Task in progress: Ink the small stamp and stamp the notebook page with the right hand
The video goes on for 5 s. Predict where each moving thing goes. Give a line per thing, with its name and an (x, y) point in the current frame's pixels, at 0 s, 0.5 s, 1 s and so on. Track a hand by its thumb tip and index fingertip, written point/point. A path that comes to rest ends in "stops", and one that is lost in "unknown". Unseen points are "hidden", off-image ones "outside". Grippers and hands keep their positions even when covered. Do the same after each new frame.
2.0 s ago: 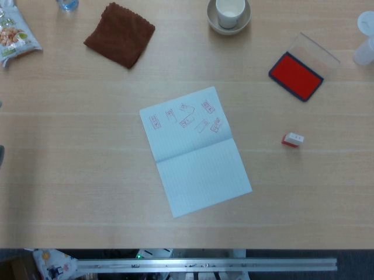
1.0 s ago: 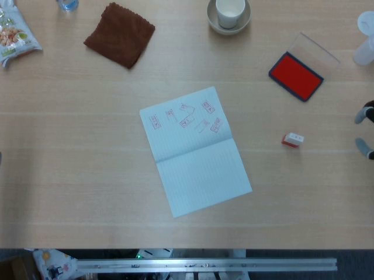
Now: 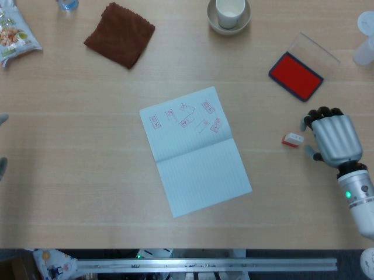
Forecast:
small white and red stamp: (293, 140) (293, 140) (293, 137) (292, 136) (292, 129) (302, 108) (314, 88) (307, 83) (301, 81) (299, 80) (297, 80)
left robot hand: (4, 159)/(6, 116) (4, 161)/(6, 117) (2, 162)/(5, 118) (2, 163)/(4, 120) (1, 163)/(3, 120) (2, 164)/(4, 121) (3, 164)/(6, 122) stops
right robot hand: (307, 148)/(303, 129) (302, 149)/(297, 130) (302, 141)/(299, 124) (295, 141)/(294, 129) (296, 133)/(295, 122) (305, 112)/(305, 103) (316, 92)/(316, 82) (308, 87)/(309, 77) (302, 86)/(304, 75) (300, 86)/(302, 74) (298, 85)/(300, 74)

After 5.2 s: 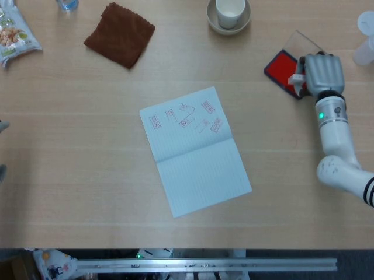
small white and red stamp: (296, 80) (271, 89) (229, 138) (228, 151) (226, 153) (226, 154) (226, 153) (225, 153) (233, 145) (263, 128) (273, 126)
left robot hand: (4, 167)/(8, 124) (6, 167)/(11, 124) (4, 170)/(8, 127) (3, 172)/(6, 129) (1, 173)/(4, 130) (0, 174)/(3, 132) (0, 175)/(2, 132) (0, 175)/(2, 132) (2, 174)/(4, 131) (5, 175)/(9, 131) (6, 176)/(10, 133)
right robot hand: (297, 85)/(299, 73) (273, 93)/(272, 82) (235, 140)/(230, 130) (234, 153)/(228, 144) (234, 153)/(229, 145) (233, 155)/(227, 147) (233, 154)/(227, 146) (232, 154)/(227, 145) (241, 146)/(236, 138) (266, 131)/(263, 122) (276, 129)/(273, 120)

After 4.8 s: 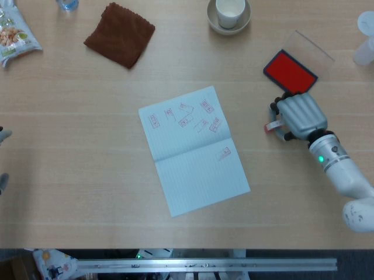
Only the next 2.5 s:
left robot hand: (6, 176)/(10, 132) (6, 176)/(11, 133) (7, 175)/(11, 133) (6, 171)/(9, 128) (5, 159)/(5, 115) (6, 149)/(2, 105)
right robot hand: (277, 129)/(273, 120) (275, 129)/(272, 120) (276, 129)/(269, 115) (285, 122)/(273, 96) (296, 112)/(284, 79) outside

